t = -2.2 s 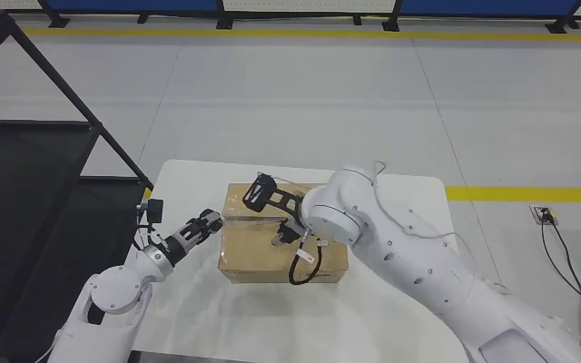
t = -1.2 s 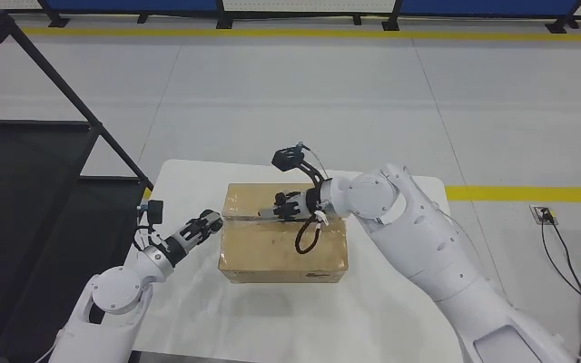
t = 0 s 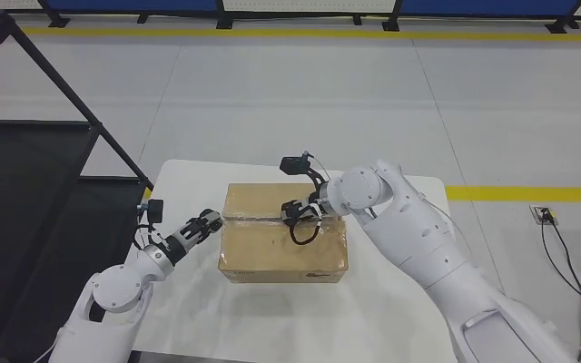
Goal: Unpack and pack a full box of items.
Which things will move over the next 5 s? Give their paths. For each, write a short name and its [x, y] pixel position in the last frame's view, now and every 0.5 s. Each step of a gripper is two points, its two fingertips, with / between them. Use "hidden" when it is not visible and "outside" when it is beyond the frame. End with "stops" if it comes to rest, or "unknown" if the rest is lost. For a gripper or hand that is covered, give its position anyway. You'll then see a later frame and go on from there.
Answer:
robot's left gripper: [219, 212]/[219, 212] [216, 215]/[219, 209] [204, 223]/[211, 204] [200, 232]/[204, 206] [215, 231]/[206, 203] [206, 229]/[183, 201] [192, 232]/[162, 207] [194, 229]/[164, 204] [198, 227]/[170, 201] [199, 226]/[172, 200] [201, 225]/[174, 198]
robot's right gripper: [280, 216]/[281, 216] [280, 217]/[280, 217] [280, 217]/[280, 217] [268, 218]/[268, 218] [252, 218]/[252, 218] [236, 217]/[236, 217] [222, 218]/[223, 218] [232, 225]/[232, 225] [250, 218]/[250, 218] [257, 221]/[257, 221] [273, 226]/[273, 226]

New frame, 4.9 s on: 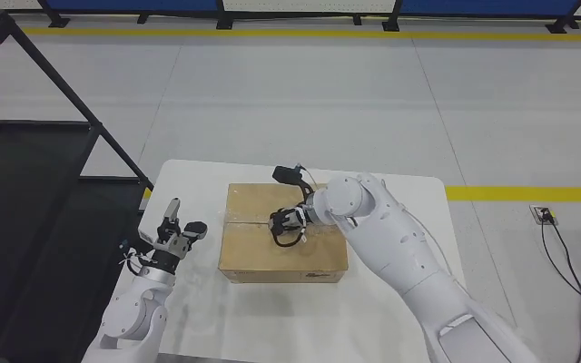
robot's left gripper: [201, 225]/[174, 199] [201, 222]/[175, 196] [199, 222]/[172, 196] [196, 224]/[168, 198] [201, 222]/[174, 195] [197, 218]/[168, 192] [207, 208]/[172, 183] [219, 216]/[193, 188] [222, 216]/[195, 190] [223, 221]/[192, 197] [205, 215]/[167, 194]
robot's right gripper: [268, 225]/[268, 225] [299, 227]/[300, 227] [296, 214]/[296, 214] [295, 217]/[295, 217] [311, 221]/[311, 221] [327, 219]/[327, 219] [334, 220]/[335, 220] stops

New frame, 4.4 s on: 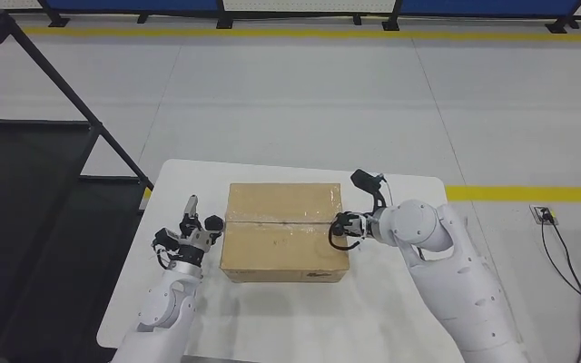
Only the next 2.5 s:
robot's left gripper: [223, 220]/[192, 196] [216, 219]/[182, 196] [169, 205]/[120, 191] [170, 201]/[116, 189] [173, 199]/[120, 186] [163, 185]/[105, 174]
robot's right gripper: [331, 223]/[331, 223] [332, 220]/[332, 220] [336, 216]/[336, 216] [333, 212]/[333, 212] [338, 218]/[339, 218] [376, 212]/[377, 212]

